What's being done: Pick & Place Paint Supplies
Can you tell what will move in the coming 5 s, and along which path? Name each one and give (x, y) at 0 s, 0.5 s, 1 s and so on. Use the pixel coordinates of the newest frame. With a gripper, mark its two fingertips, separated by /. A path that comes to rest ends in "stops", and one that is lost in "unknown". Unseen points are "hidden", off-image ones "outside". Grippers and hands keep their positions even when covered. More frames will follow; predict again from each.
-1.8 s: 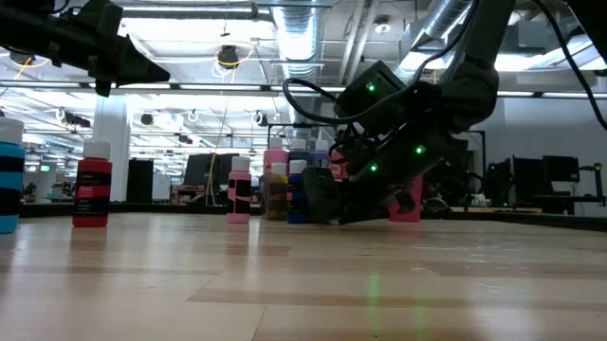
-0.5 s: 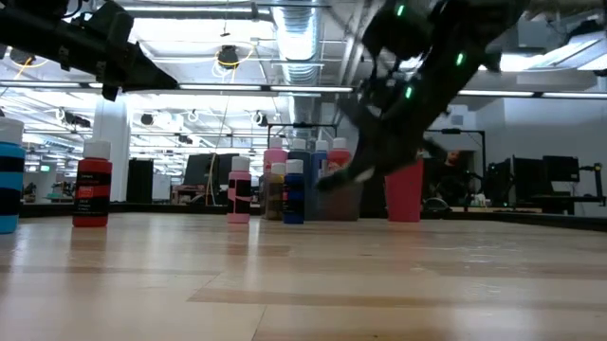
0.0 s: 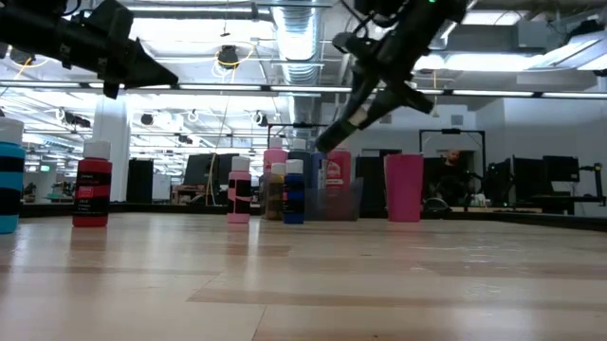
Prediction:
small black paint bottle: (340, 131) (316, 143) (312, 171) (309, 185) (304, 189) (298, 192) (295, 192) (295, 192) (295, 192) hidden (295, 192)
small dark blue paint bottle: (294, 191) (294, 191) (294, 191) (294, 191) (294, 191) (294, 191) (294, 191) (294, 191) (294, 191) (297, 190) (302, 181)
robot's left gripper: (177, 81)/(177, 81) (178, 79)/(178, 79) (178, 76)/(178, 76) (178, 76)/(178, 76) (178, 76)/(178, 76) (178, 76)/(178, 76) (179, 73)/(179, 73) (178, 71)/(180, 64) stops
robot's right gripper: (346, 121)/(356, 128) (321, 130)/(331, 135) (307, 158)/(318, 161) (310, 174)/(321, 177) (294, 169)/(311, 174) (292, 163)/(304, 168) (283, 100)/(297, 109) (289, 144)/(309, 151) (281, 163)/(303, 168) (288, 173)/(303, 175) (297, 155)/(306, 157)

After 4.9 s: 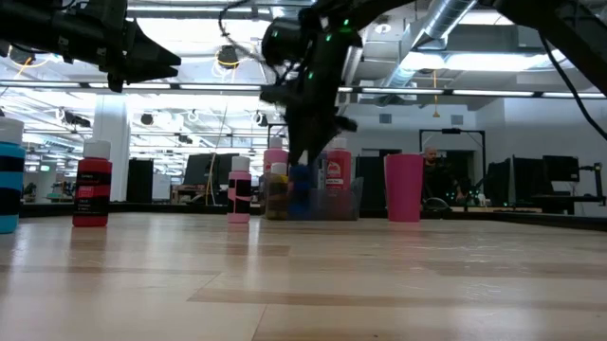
small dark blue paint bottle: (301, 183) (310, 166) (319, 150) (318, 161) (318, 171) (314, 182) (308, 191) (306, 192) (304, 193) (306, 193) (309, 193)
robot's right gripper: (294, 164)/(303, 166) (314, 124)/(323, 126) (315, 133)/(324, 134) (313, 140)/(322, 141) (310, 155)/(320, 156) (312, 167)/(321, 168) (306, 178)/(316, 179) (300, 177)/(318, 180) (294, 171)/(309, 174) (291, 168)/(310, 172) (286, 147)/(305, 151)

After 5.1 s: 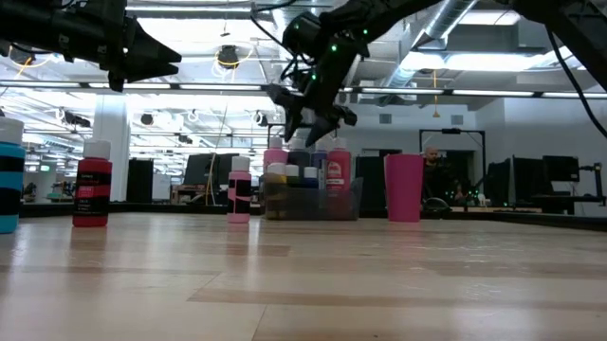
small pink paint bottle: (239, 190) (239, 190) (239, 190) (239, 190) (239, 190) (239, 190) (241, 190) (250, 167) (271, 137) (298, 153) (319, 168)
robot's left gripper: (178, 70)/(181, 61) (180, 52)/(180, 41) (148, 37)/(148, 29) (159, 44)/(159, 42) stops
robot's right gripper: (285, 141)/(304, 146) (235, 113)/(254, 122) (228, 137)/(246, 143) (223, 147)/(243, 153) (226, 148)/(245, 154) (228, 156)/(247, 161) (234, 160)/(247, 163) (235, 159)/(244, 161) (288, 98)/(295, 100) (306, 141)/(312, 141) (308, 143)/(314, 142)

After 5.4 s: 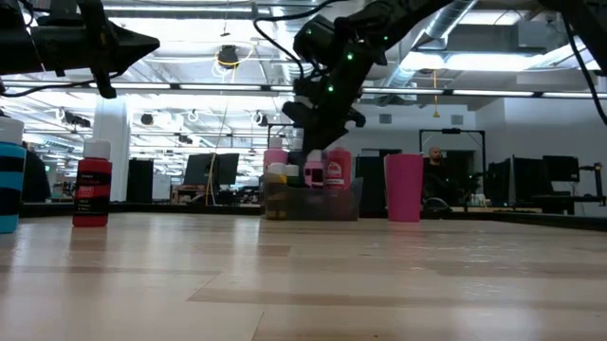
small pink paint bottle: (314, 177) (308, 185) (305, 188) (302, 191) stops
small red paint bottle: (93, 185) (93, 185) (93, 185) (93, 185) (93, 185) (93, 185) (93, 185) (93, 185) (93, 185) (94, 185) (130, 135)
robot's right gripper: (304, 154)/(311, 153) (299, 159)/(307, 160) (296, 162)/(305, 162) (292, 162)/(304, 163) (281, 127)/(297, 132) (193, 50)/(207, 65) (97, 69)/(119, 85) (83, 113)/(106, 125) (86, 123)/(109, 134) (82, 146)/(104, 156) (87, 148)/(97, 153)

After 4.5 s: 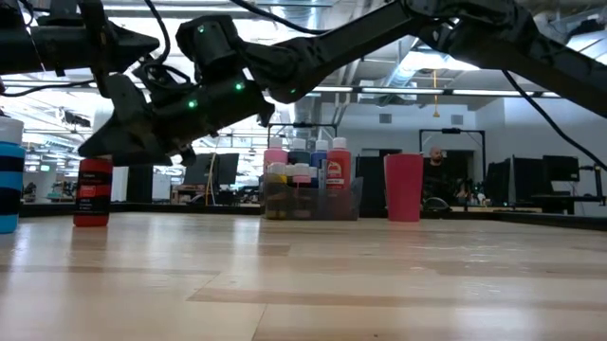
small red paint bottle: (94, 185) (130, 135) (167, 84) (277, 90) (360, 103) (341, 146) (321, 168) (314, 184) (313, 191) stops
robot's right gripper: (82, 146)/(104, 156) (87, 148)/(97, 153) (154, 56)/(160, 64) (276, 44)/(276, 51) (356, 91)/(359, 95) (332, 125)/(339, 129) (312, 147)/(320, 149) (305, 164)/(313, 166) (304, 176)/(312, 177) (303, 178)/(314, 179) (302, 177)/(318, 178)

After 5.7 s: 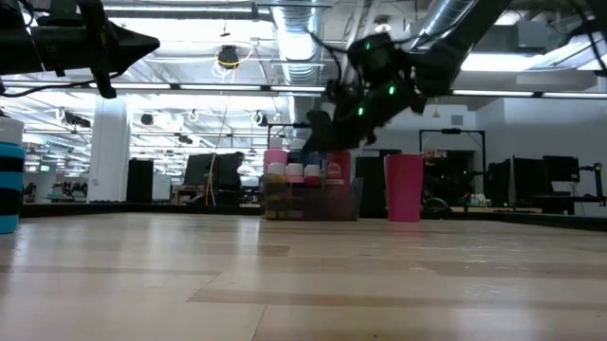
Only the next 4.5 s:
small turquoise paint bottle: (3, 177) (3, 177) (3, 177) (3, 177) (3, 177) (3, 177) (3, 177) (13, 104) (135, 34) (250, 12)
robot's left gripper: (159, 43)/(159, 43) (159, 43)/(159, 43) (159, 43)/(159, 43) (159, 43)/(159, 43) (159, 43)/(159, 43) (160, 44)/(160, 44) (166, 53)/(166, 53) (174, 67)/(174, 67) (178, 77)/(178, 77) (157, 39)/(157, 39)
robot's right gripper: (301, 152)/(316, 152) (295, 68)/(308, 77) (158, 8)/(178, 31) (15, 6)/(59, 36) outside/(26, 79) outside/(19, 117) outside/(16, 134) outside outside outside/(270, 1)

